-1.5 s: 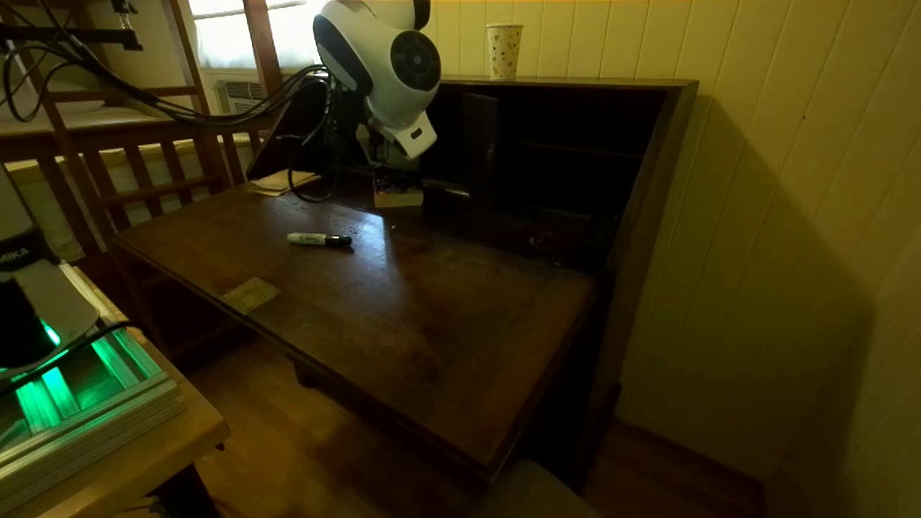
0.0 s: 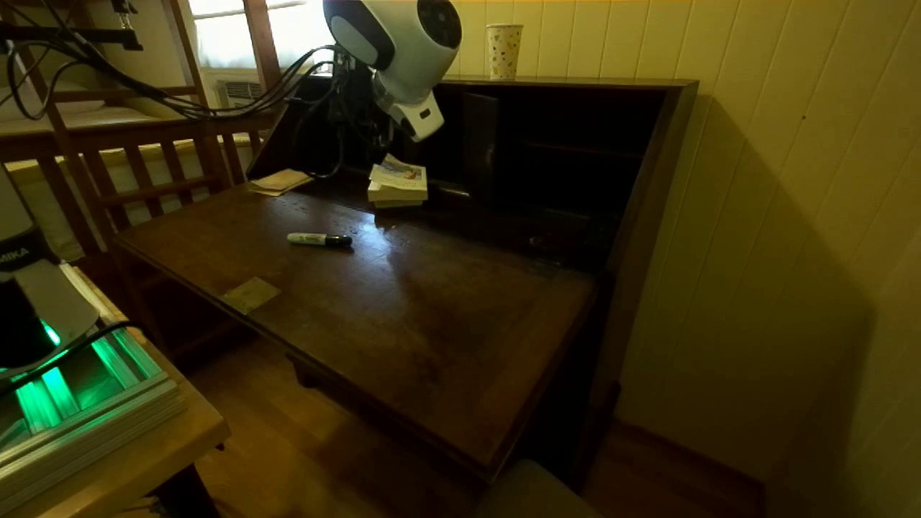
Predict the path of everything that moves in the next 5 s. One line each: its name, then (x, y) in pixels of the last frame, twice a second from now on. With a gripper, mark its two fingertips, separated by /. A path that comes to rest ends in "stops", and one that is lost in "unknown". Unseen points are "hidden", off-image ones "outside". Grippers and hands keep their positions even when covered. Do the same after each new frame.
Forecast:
gripper: (367, 159)/(369, 122) (385, 140)/(380, 104) (410, 137)/(394, 111) (423, 139)/(403, 118) (415, 141)/(389, 123) (422, 150)/(395, 141) (425, 161)/(415, 159) (427, 168)/(427, 168) (430, 175)/(430, 175) stops

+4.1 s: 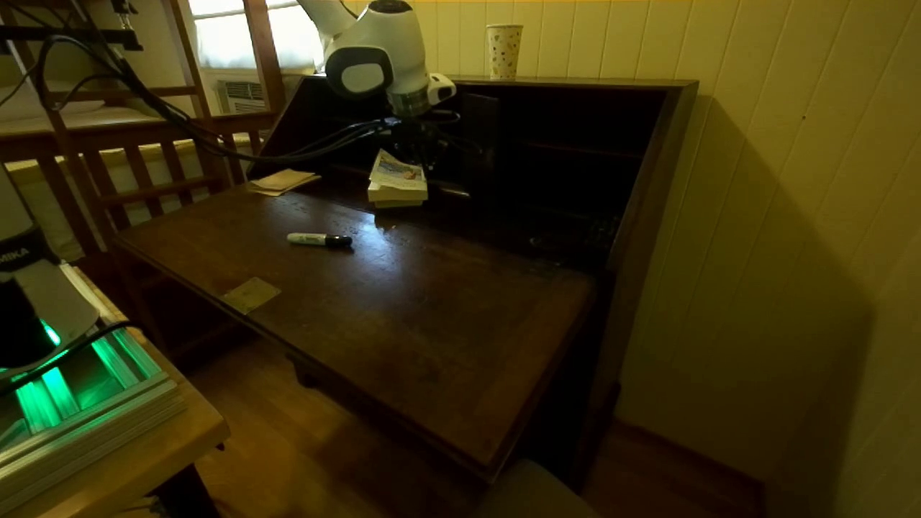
paperback book with illustrated cover: (397, 178) (397, 177) (397, 178) (396, 178) (388, 179) (369, 179) (354, 179) (346, 180) (339, 180) stops
paperback book with yellowed pages: (397, 194) (397, 194) (397, 194) (396, 194) (392, 194) (378, 194) (363, 193) (355, 193) (349, 193) stops
gripper: (430, 176)/(430, 176) (427, 177)/(427, 177) (426, 176)/(426, 176) (431, 174)/(430, 174) (423, 185)/(423, 185) (400, 184)/(400, 184) (387, 184)/(387, 184) (381, 183)/(380, 183) (371, 184)/(370, 184) (386, 169)/(385, 169) (402, 125)/(397, 123)

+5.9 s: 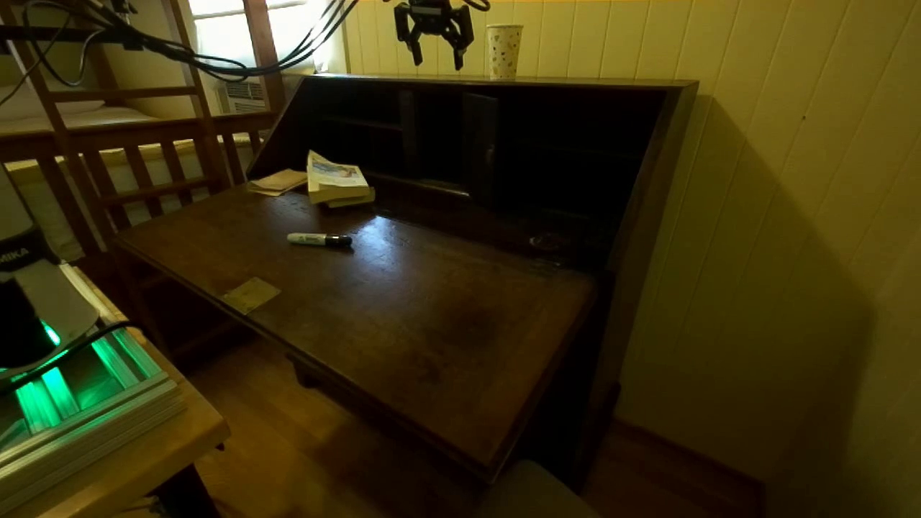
small dark wooden door: (481, 150) (481, 150) (481, 150) (477, 150) (472, 151) (455, 150) (438, 145) stops
gripper: (459, 67)/(422, 64) (482, 66)/(440, 69) (497, 79)/(453, 86) (499, 95)/(456, 102) (489, 107)/(447, 109) (455, 114)/(415, 103) (433, 109)/(396, 93) (419, 120)/(385, 104) (419, 119)/(385, 106) (416, 109)/(382, 94) (407, 84)/(373, 70)

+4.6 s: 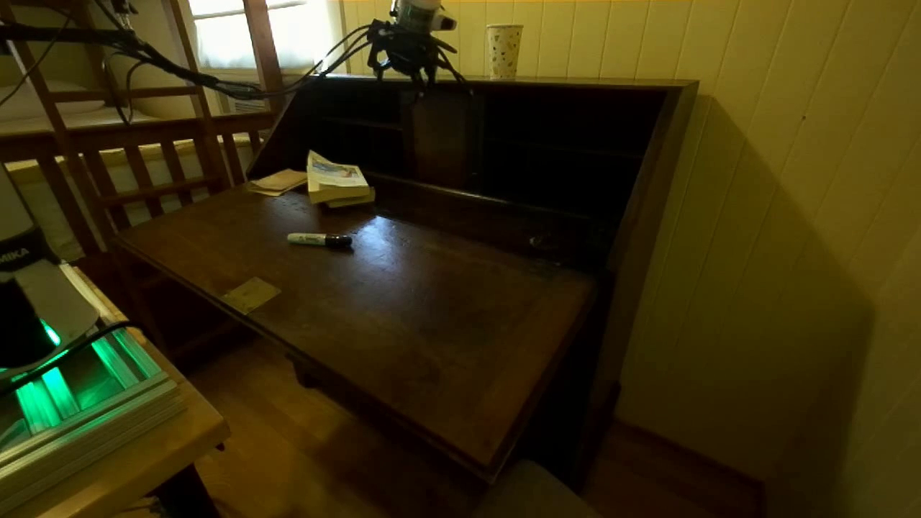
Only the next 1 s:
gripper: (415, 102)/(381, 87) (407, 81)/(373, 69) (412, 70)/(375, 64)

